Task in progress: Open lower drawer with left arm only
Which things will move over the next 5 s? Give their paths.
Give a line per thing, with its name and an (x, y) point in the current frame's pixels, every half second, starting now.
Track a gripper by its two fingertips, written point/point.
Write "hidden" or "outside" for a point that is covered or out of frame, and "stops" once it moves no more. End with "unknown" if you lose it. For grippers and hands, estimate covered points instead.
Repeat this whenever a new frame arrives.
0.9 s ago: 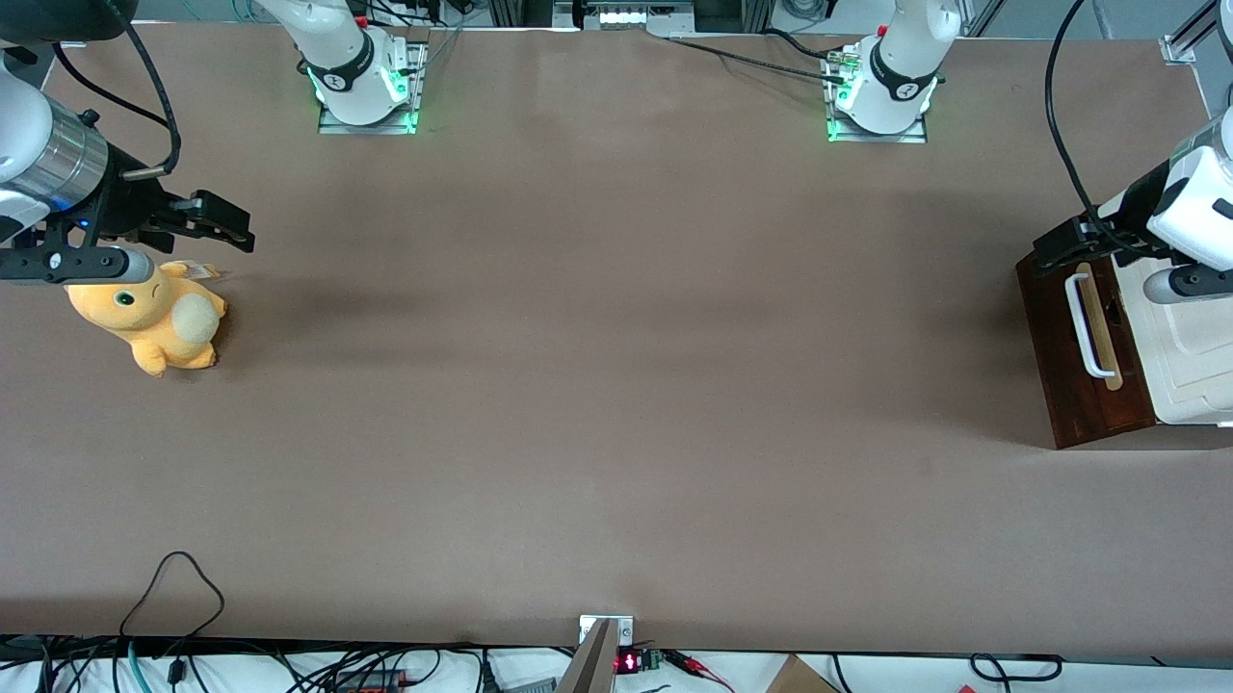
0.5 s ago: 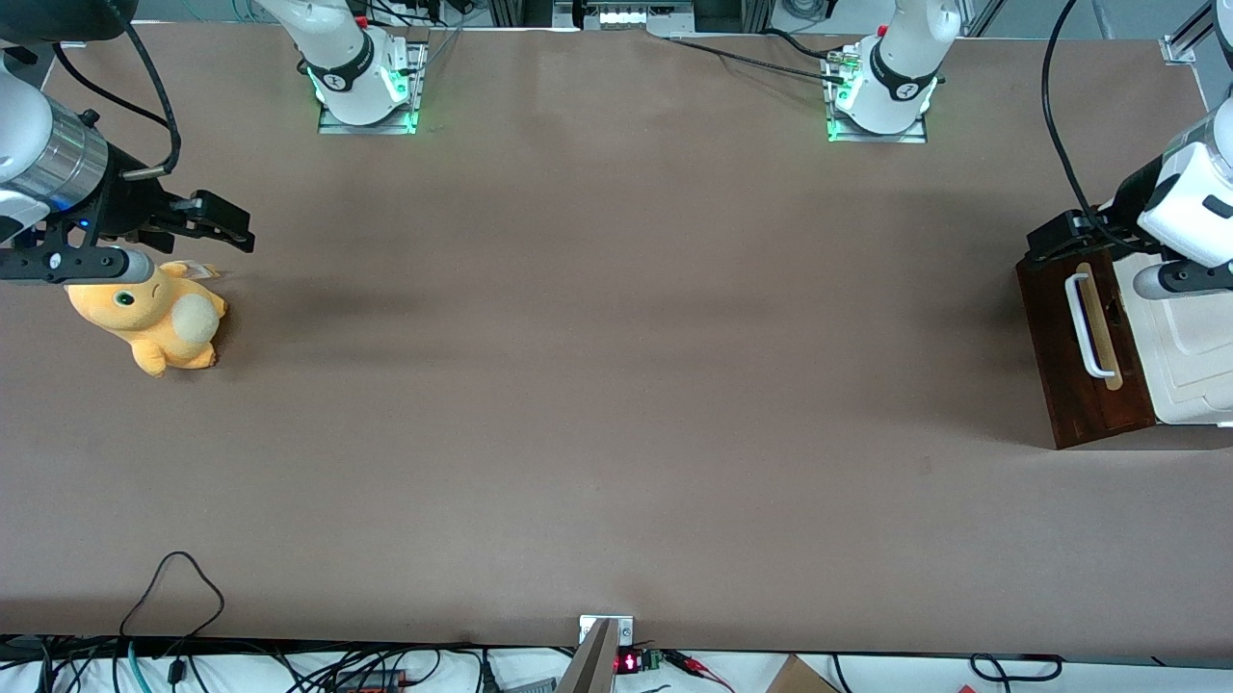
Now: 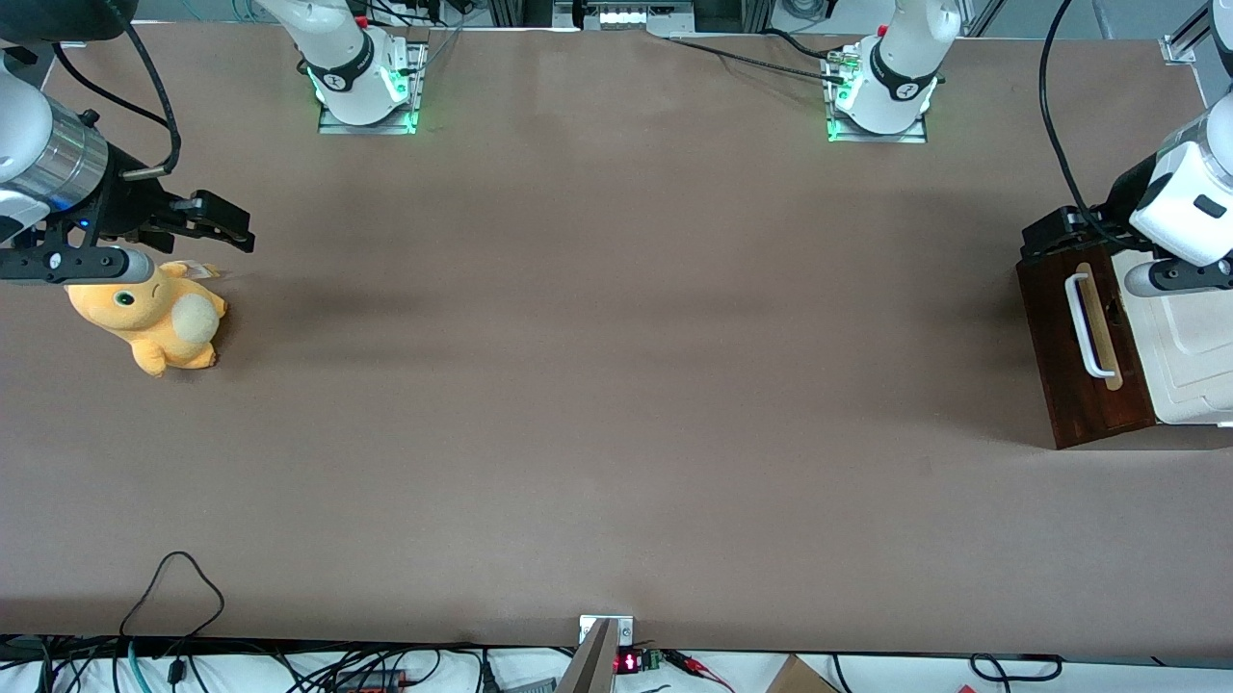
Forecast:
gripper: (1026, 257)/(1103, 249) (1024, 256)/(1102, 248) (998, 262)/(1079, 242) (1015, 267)/(1086, 251) (1014, 276)/(1071, 263) (1045, 291)/(1095, 283) (1058, 308)/(1105, 300) (1068, 315)/(1106, 308) (1073, 318)/(1110, 310) (1076, 319)/(1105, 313) (1081, 321)/(1099, 318)

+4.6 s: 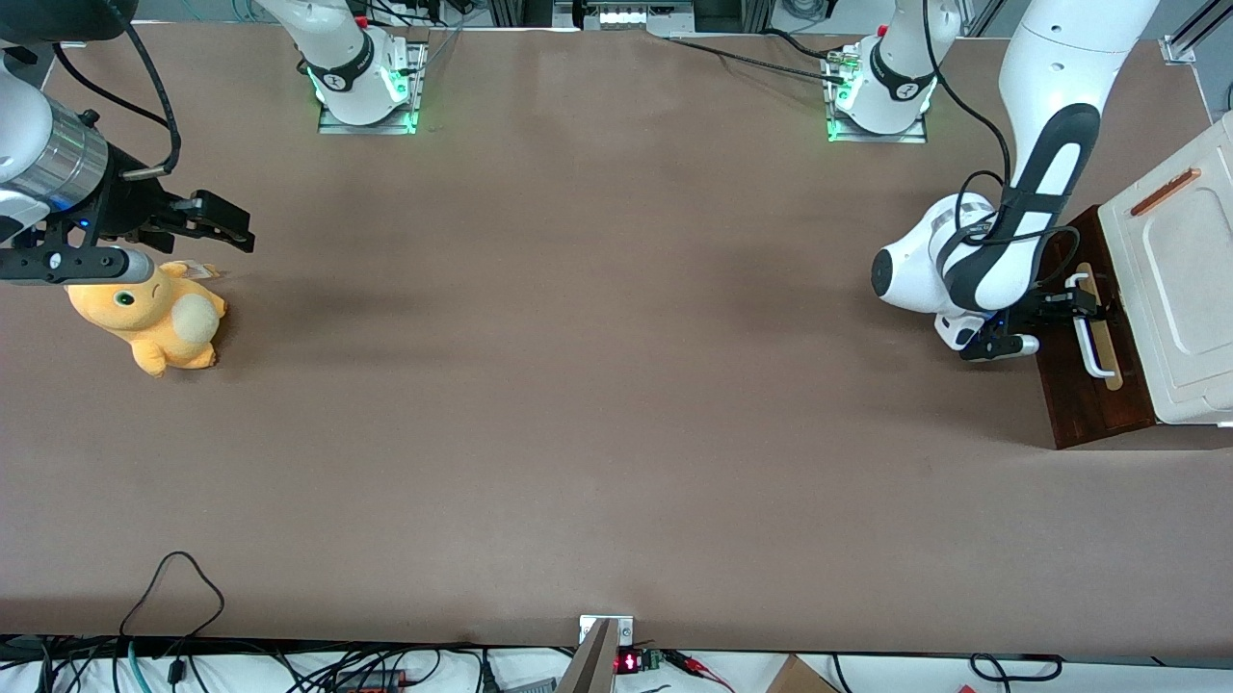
wooden lower drawer with white handle: (1162, 325) (1156, 325) (1150, 325) (1144, 325) (1114, 324) (1088, 323) (1079, 323) stops
gripper: (1075, 319)/(1104, 313) (1085, 321)/(1098, 318) (1086, 321)/(1097, 319) (1071, 323)/(1081, 321) (1044, 321)/(1052, 319) (1013, 318)/(1021, 317) (1009, 319)/(1017, 317) (984, 322)/(1018, 315) (931, 323)/(990, 309) (930, 300)/(1002, 290) (1000, 266)/(1076, 265)

